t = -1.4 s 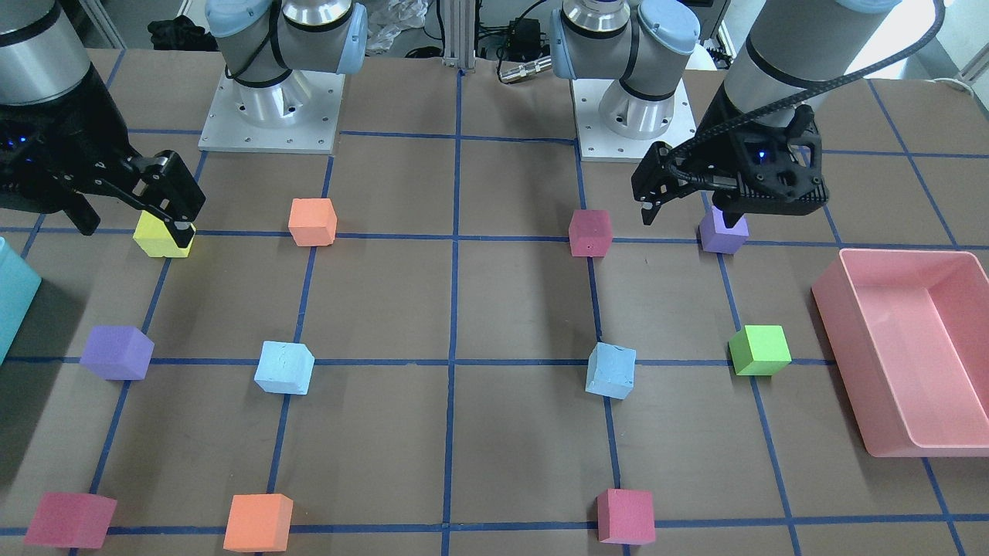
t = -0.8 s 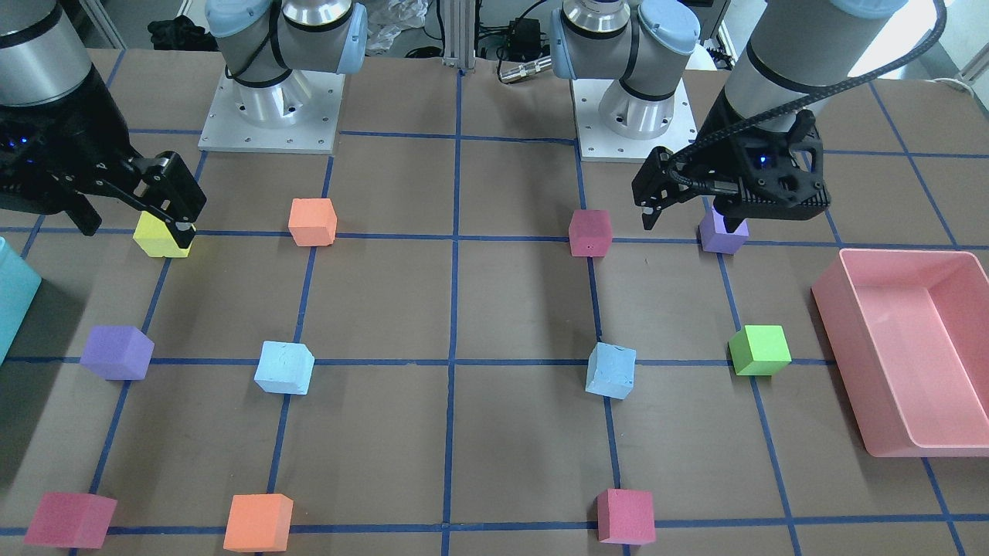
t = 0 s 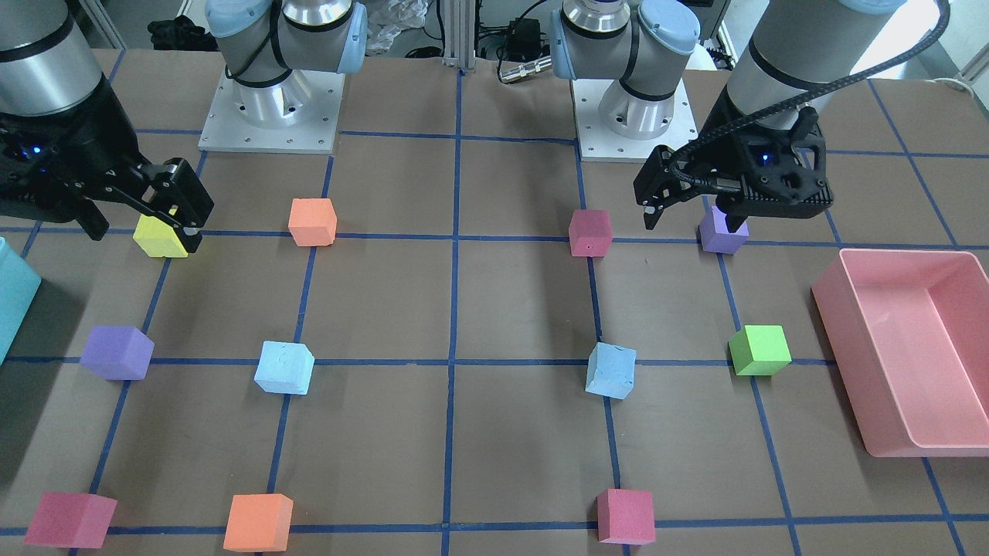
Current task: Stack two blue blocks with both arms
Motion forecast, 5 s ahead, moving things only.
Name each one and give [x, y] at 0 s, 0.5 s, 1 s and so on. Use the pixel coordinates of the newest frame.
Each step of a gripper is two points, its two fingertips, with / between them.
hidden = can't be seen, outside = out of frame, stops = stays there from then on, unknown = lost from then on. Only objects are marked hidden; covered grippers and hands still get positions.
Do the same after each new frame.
light blue block: [284, 368] [284, 368] [284, 368] [284, 368] [284, 368] [287, 371] [290, 374] [293, 377] [379, 366] [447, 358] [448, 357]
robot's left gripper: [725, 227]/[650, 225] [723, 232]/[649, 229] [722, 232]/[648, 229] [721, 232]/[648, 229] [720, 234]/[647, 231] [692, 284]/[623, 281] [665, 339]/[603, 333] [654, 363]/[595, 356] [646, 367]/[589, 359] stops
robot's right gripper: [192, 247]/[105, 235] [191, 246]/[103, 234] [199, 247]/[112, 236] [209, 267]/[124, 257] [264, 315]/[196, 306] [306, 356]/[247, 349] [313, 365]/[258, 361] [307, 370]/[273, 368] [411, 368]/[378, 368] [462, 350]/[431, 349] [467, 354]/[430, 352]

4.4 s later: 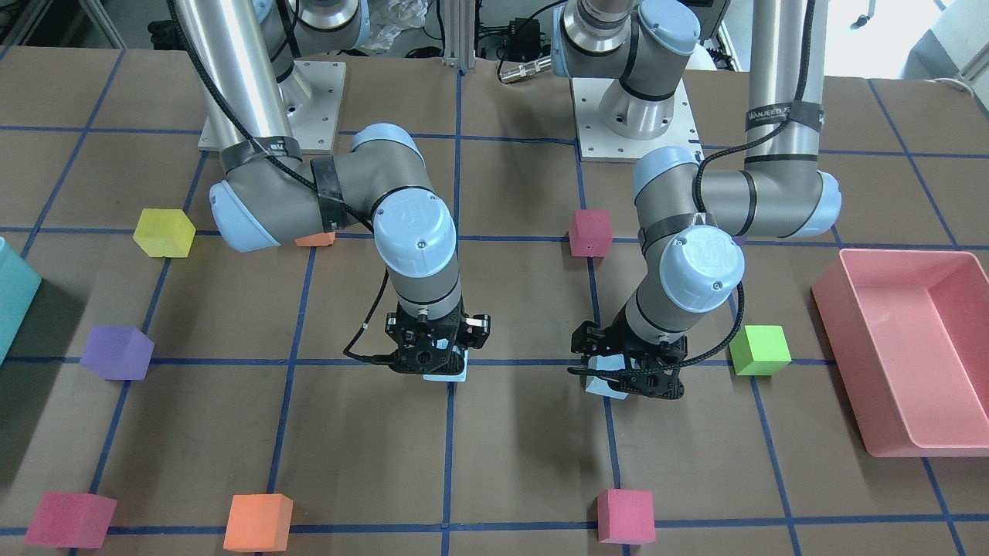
light blue block: [607, 372] [605, 375] [602, 377] [600, 380] [530, 355] [464, 334] [443, 338] stops
robot's left gripper: [642, 366]/[586, 358] [640, 367]/[586, 360] [635, 376]/[593, 371] [623, 379]/[591, 377] [538, 349]/[506, 347] [480, 335]/[449, 336] [459, 341]/[429, 341] [475, 340]/[416, 339] [525, 335]/[457, 331] [664, 285]/[587, 278] [717, 247]/[642, 240]
robot's right gripper: [459, 352]/[427, 350] [465, 352]/[433, 351] [474, 351]/[414, 349] [382, 287]/[304, 289] [287, 201]/[203, 204] stops

